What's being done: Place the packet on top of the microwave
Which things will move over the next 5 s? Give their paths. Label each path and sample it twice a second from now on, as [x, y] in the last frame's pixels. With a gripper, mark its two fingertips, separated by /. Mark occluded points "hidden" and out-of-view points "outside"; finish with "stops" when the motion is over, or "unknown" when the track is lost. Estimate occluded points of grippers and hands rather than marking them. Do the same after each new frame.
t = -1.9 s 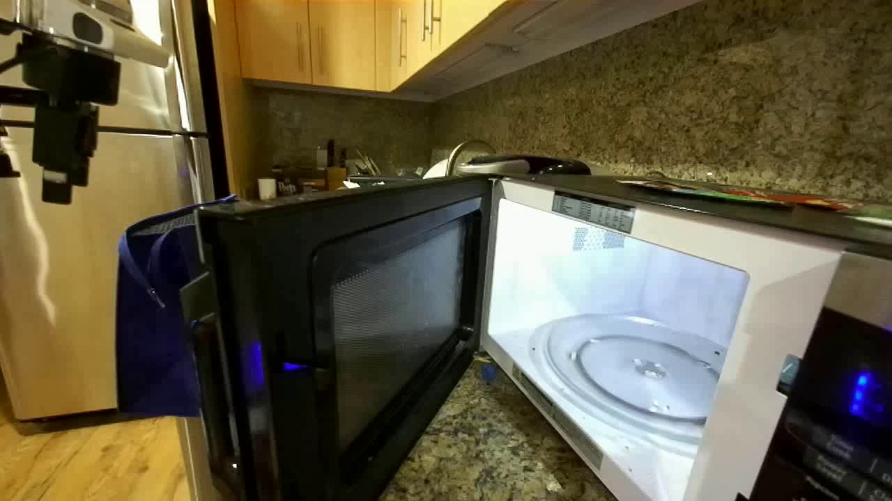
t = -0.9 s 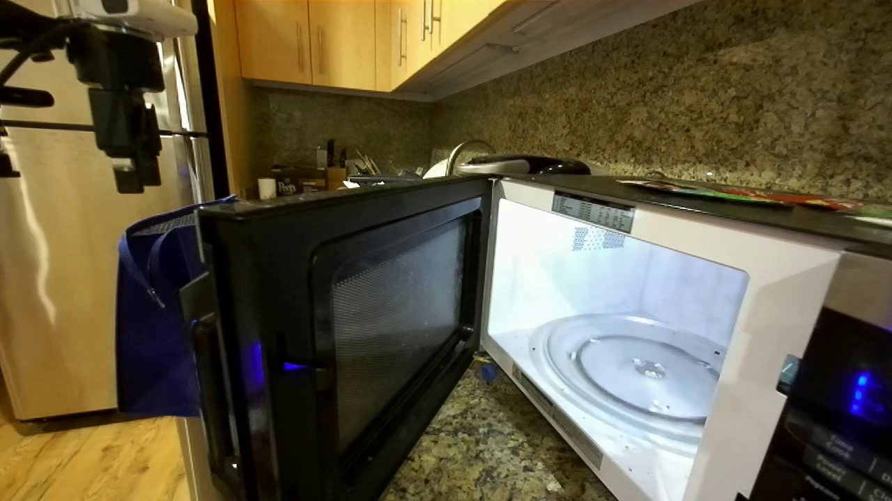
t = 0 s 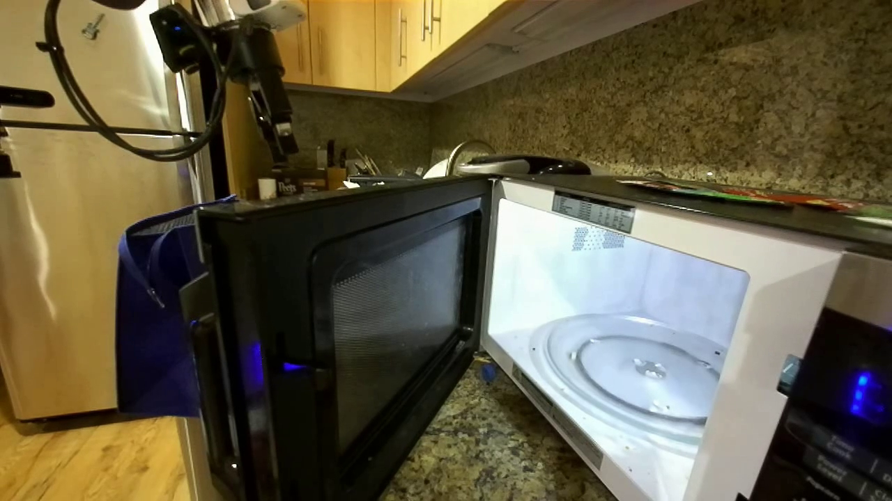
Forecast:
gripper: [290, 154]/[283, 163] [294, 154]/[286, 162] [335, 167]/[324, 173] [394, 180]/[382, 181] [408, 192]/[401, 187] [408, 213]/[402, 208] [418, 215]/[402, 205] [426, 223]/[409, 211] [419, 237]/[411, 231] [415, 237]/[408, 232] [383, 226]/[375, 221]

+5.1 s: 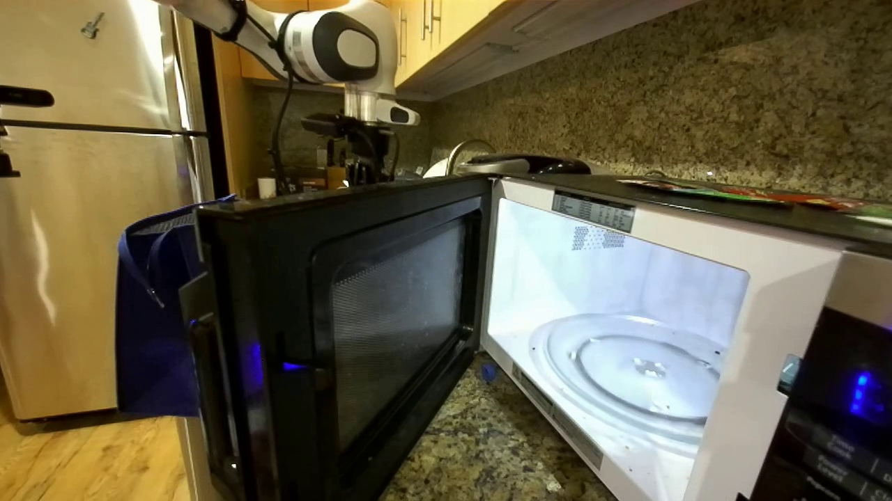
gripper: [373, 223]/[365, 219] [369, 218]/[356, 214] [386, 192]/[361, 187] [408, 144]/[382, 147] [450, 169]/[423, 173] [458, 202]/[429, 204] [460, 209]/[430, 211] [476, 214]/[441, 229] [495, 212]/[459, 236] [513, 235]/[474, 256] [498, 255]/[467, 264]

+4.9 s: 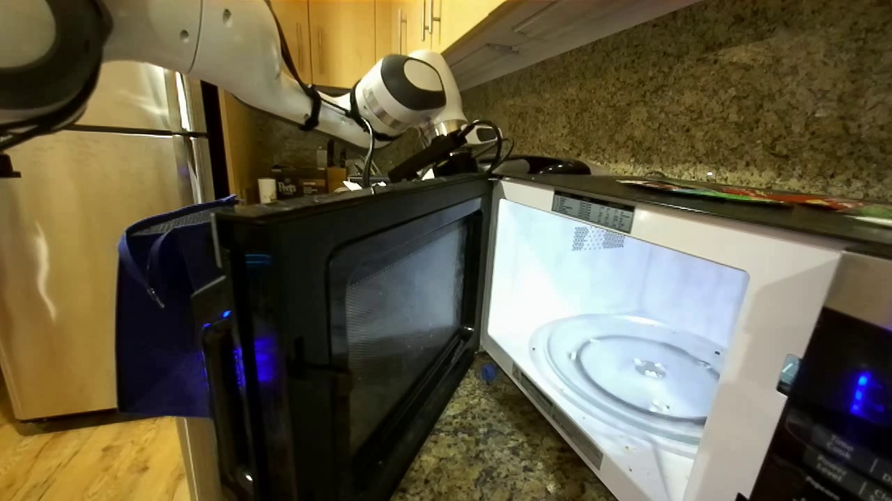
clear and purple snack packet: hidden hidden hidden [449, 223] [468, 156] [514, 101] [568, 78] [603, 90] [637, 101] [627, 114] [586, 128]
gripper: [501, 252]/[468, 264] [477, 262]/[464, 264] [444, 257]/[444, 257] [440, 209]/[439, 209] [459, 122]/[459, 122] [496, 71]/[495, 71] [573, 31]/[573, 31] [620, 34]/[620, 34] [642, 90]/[642, 90] [641, 75]/[641, 75] [558, 116]/[558, 116]

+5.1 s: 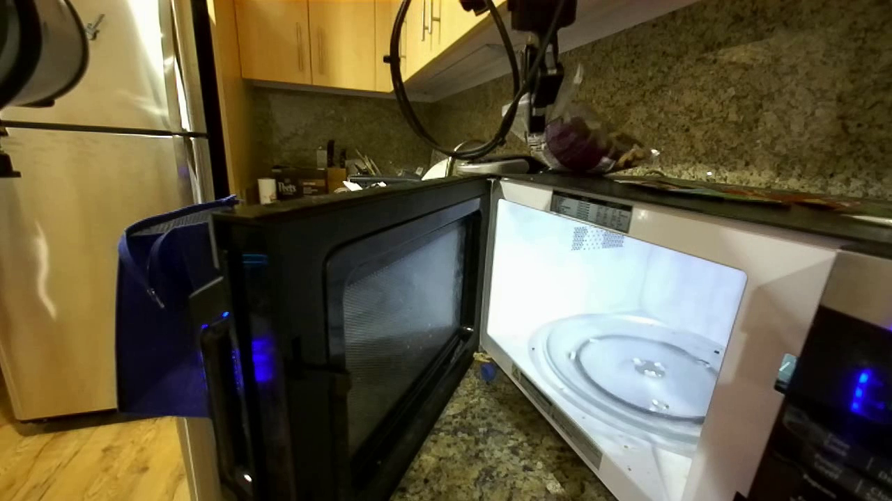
clear and purple snack packet: [576, 132] [579, 128] [583, 124] [598, 122] [603, 123] [592, 127] [580, 131] [562, 131] [550, 130] stops
gripper: [537, 132]/[537, 132] [519, 149]/[519, 149] [558, 120]/[558, 119] [590, 108]/[590, 108] [560, 129]/[560, 129] [534, 144]/[534, 144] [546, 134]/[546, 133] [542, 146]/[527, 139] [548, 142]/[510, 125] [588, 121]/[535, 105] outside/[554, 0]

